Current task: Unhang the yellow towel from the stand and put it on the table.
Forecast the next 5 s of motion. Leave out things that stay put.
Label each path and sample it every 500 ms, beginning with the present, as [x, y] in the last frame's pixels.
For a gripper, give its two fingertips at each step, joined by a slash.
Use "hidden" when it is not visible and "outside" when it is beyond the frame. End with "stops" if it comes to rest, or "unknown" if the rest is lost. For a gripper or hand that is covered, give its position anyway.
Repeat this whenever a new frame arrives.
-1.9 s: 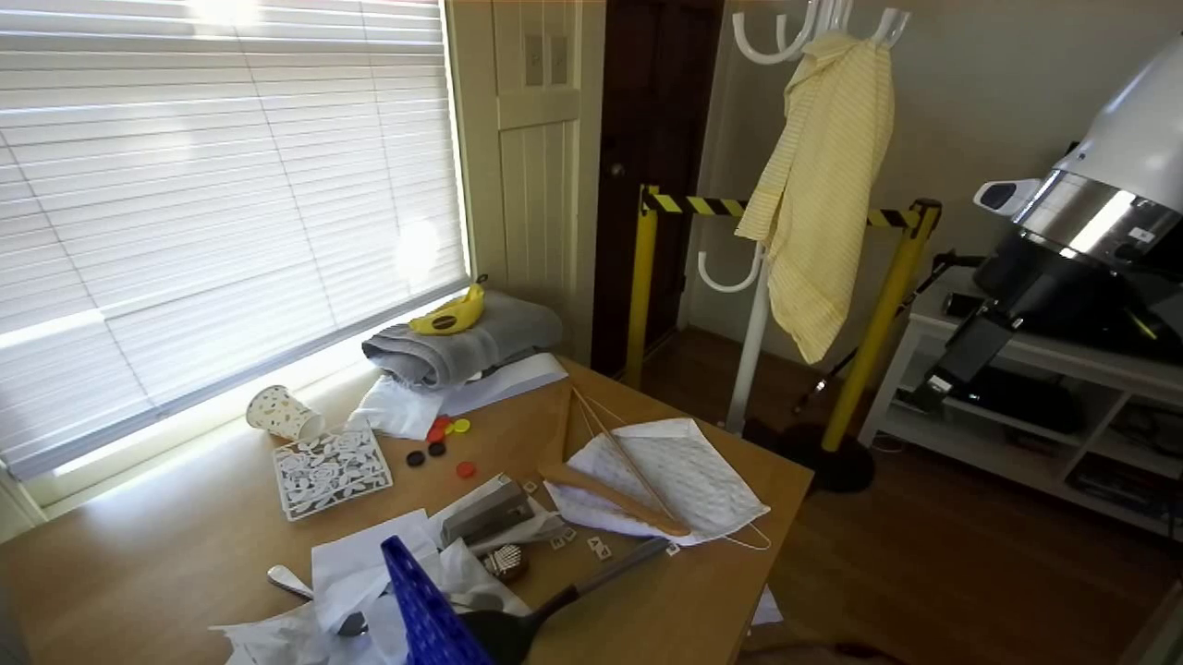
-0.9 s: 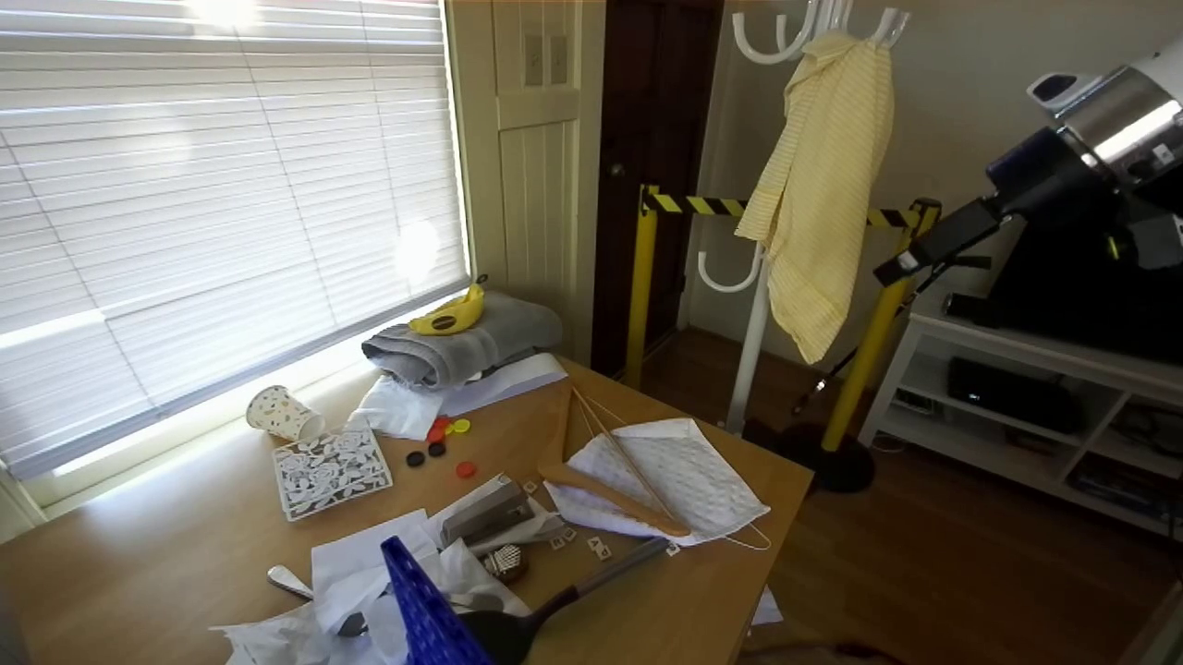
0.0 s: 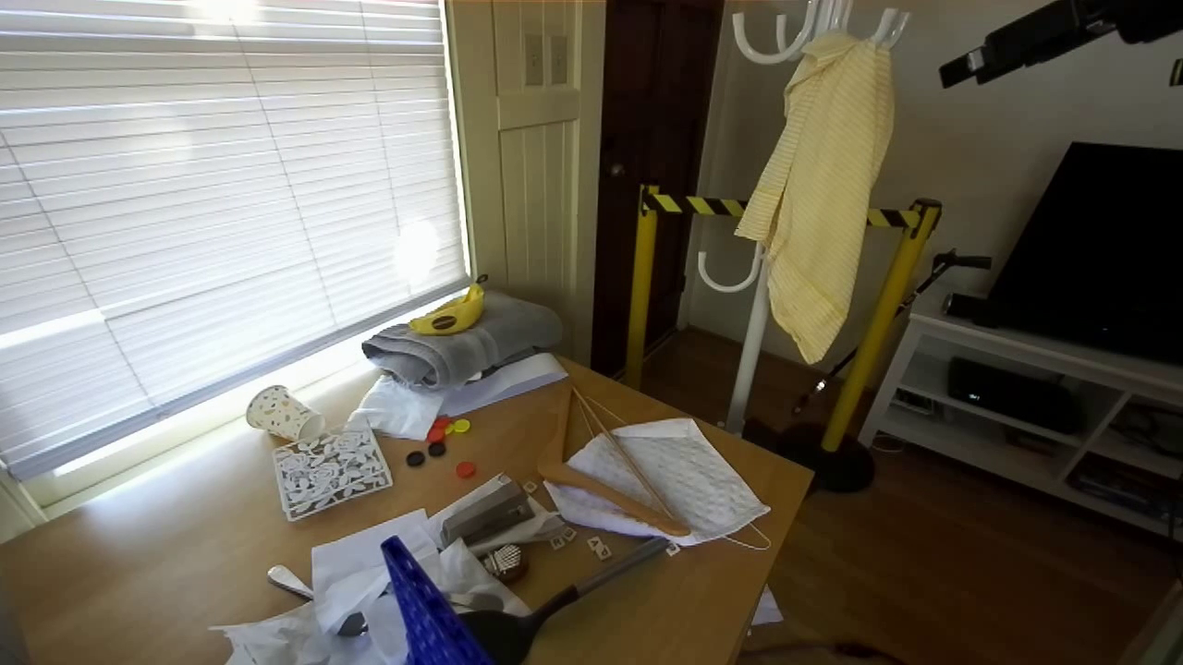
gripper: [975, 75]/[943, 77] [975, 75]/[943, 77] [982, 64]/[949, 66] outside outside outside outside outside outside outside [907, 9]/outside

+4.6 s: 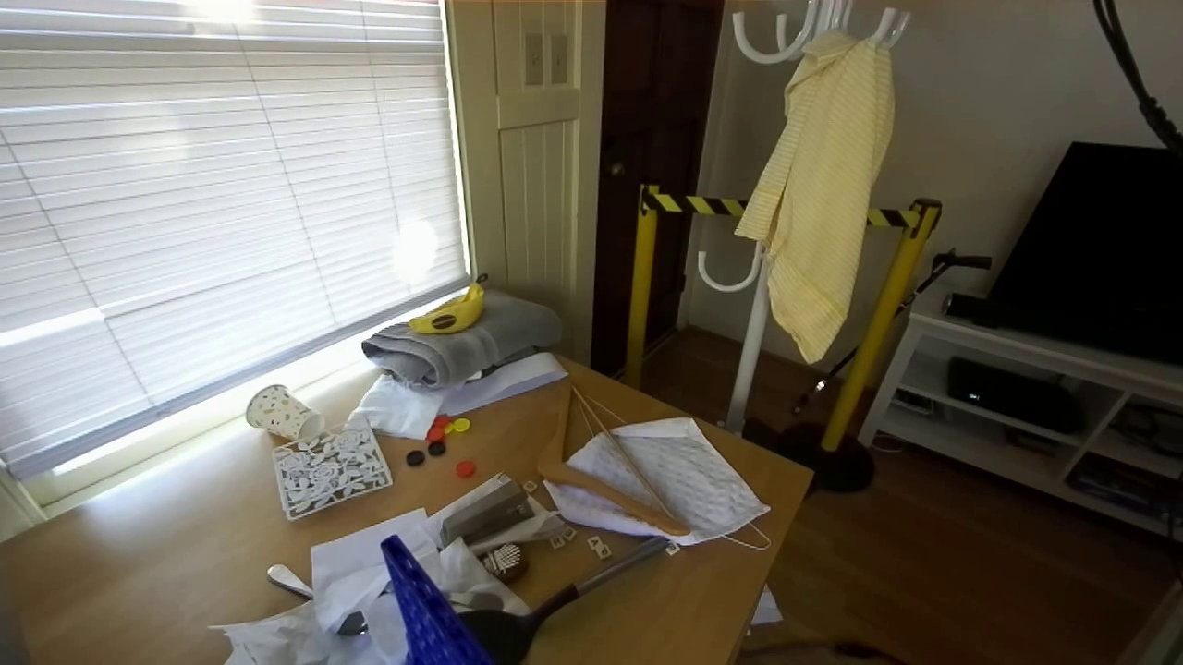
yellow striped towel: [821, 185] [821, 185] [821, 185] [821, 185] [821, 185] [822, 185] [822, 170] [821, 148] [801, 133] [771, 125] [742, 169]
gripper: outside [898, 18]/outside [880, 39]/[843, 23] [891, 40]/[853, 26] [886, 50]/[848, 36] [875, 52]/[849, 43] [859, 51]/[854, 49] [861, 22]/[859, 21] outside outside outside

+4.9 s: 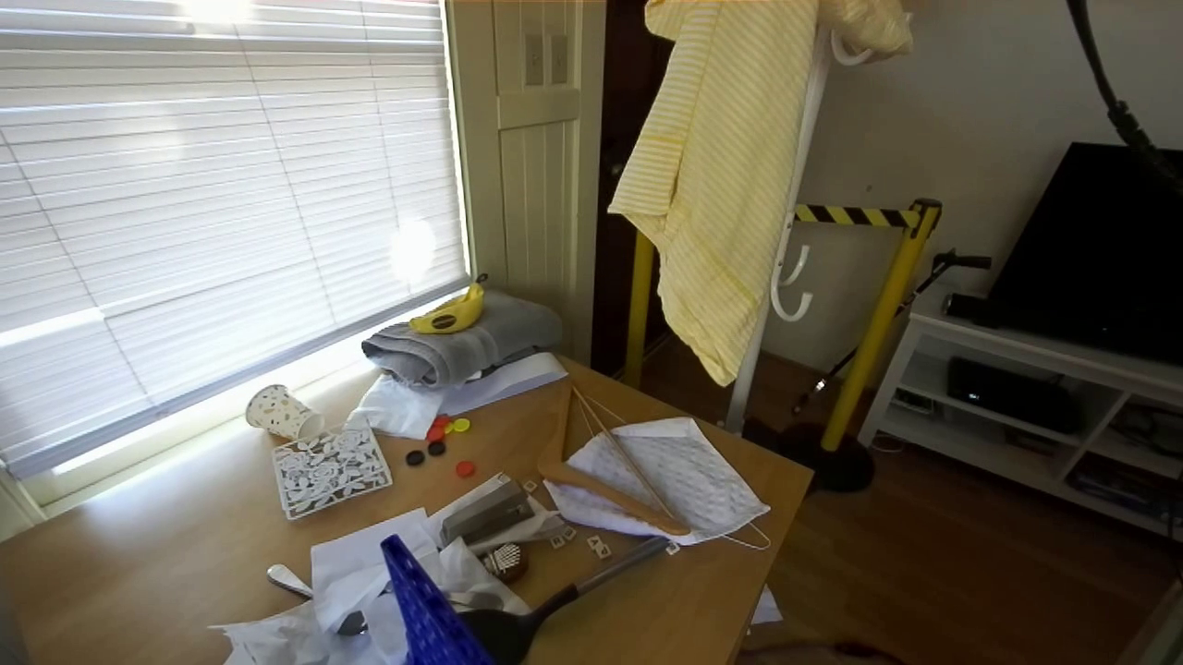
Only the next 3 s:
yellow striped towel: [734, 157] [765, 202] [768, 236] [761, 228] [729, 295] [706, 365] [701, 414]
gripper: outside [771, 63]/[772, 60] [766, 135]/[766, 135] [758, 138]/[757, 138] [738, 167]/[737, 167] [685, 288]/[685, 288] [691, 316]/[691, 317]

